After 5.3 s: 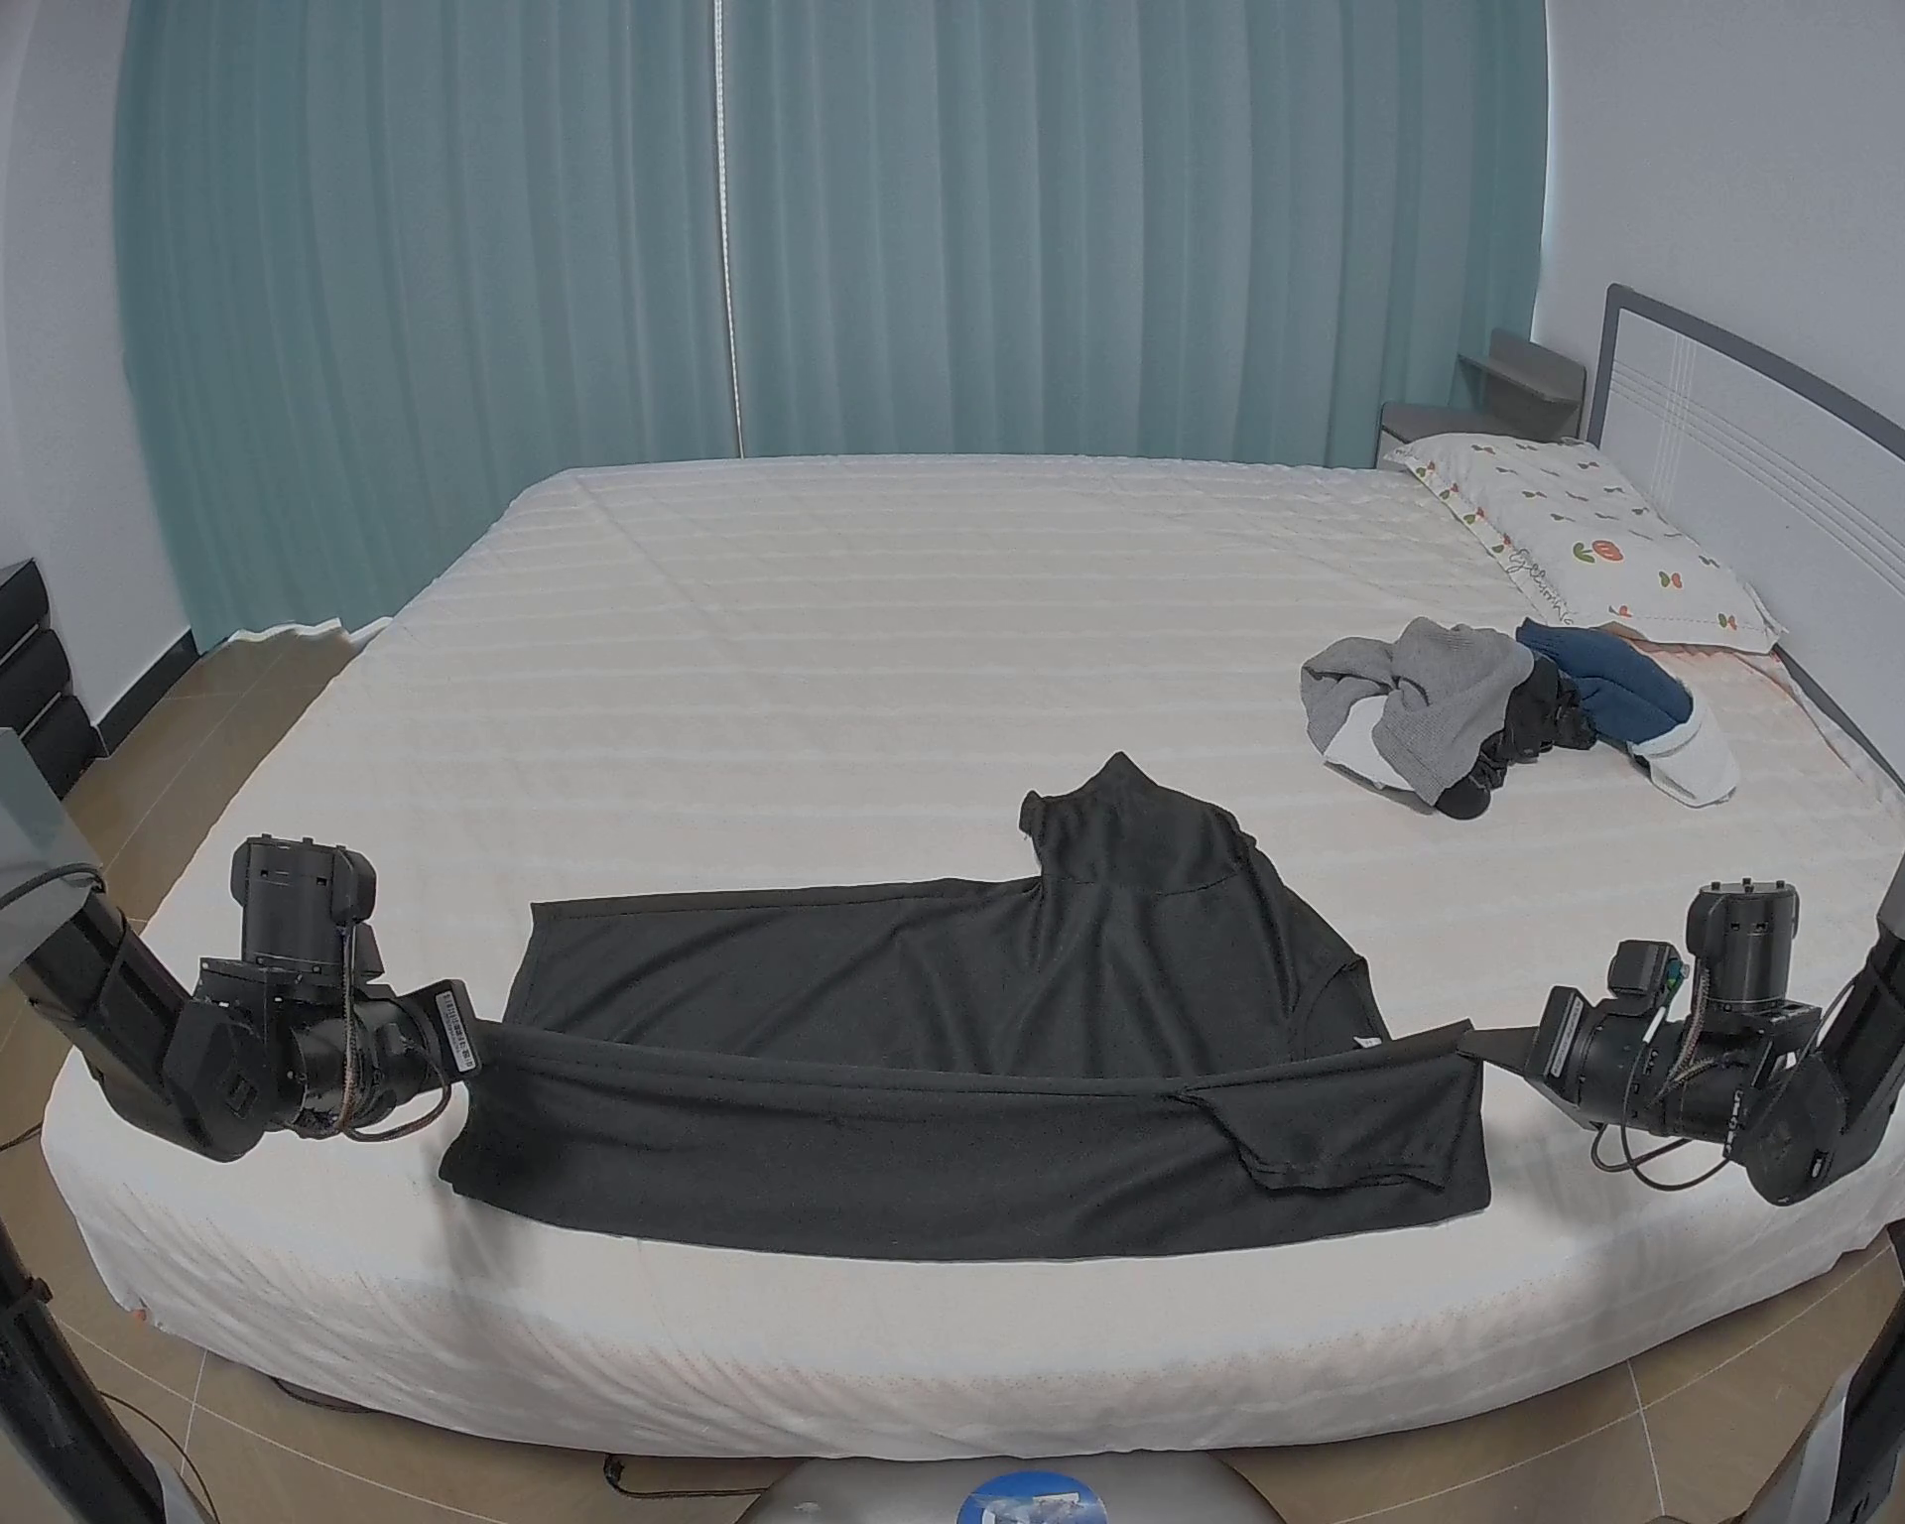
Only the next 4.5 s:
black T-shirt: [970, 1054] [970, 1056] [970, 1058] [970, 1059] [969, 1058] [968, 1057] [967, 1057] [964, 1056] [948, 1055] [944, 1084]
robot's left gripper: [454, 1046]/[460, 1044] [424, 1085]/[431, 1084] [395, 1102]/[403, 1102] [415, 1083]/[422, 1082] [462, 1078]/[469, 1076] [485, 1072]/[491, 1069] [438, 1088]/[551, 1039] [425, 1051]/[537, 993] [427, 1034]/[539, 973] [430, 1017]/[538, 948]
robot's right gripper: [1477, 1029]/[1480, 1032] [1516, 1050]/[1519, 1053] [1538, 1090]/[1542, 1092] [1504, 1054]/[1507, 1057] [1459, 1038]/[1462, 1041] [1436, 1035]/[1440, 1037] [1387, 1014]/[1452, 1065] [1422, 981]/[1474, 1051] stops

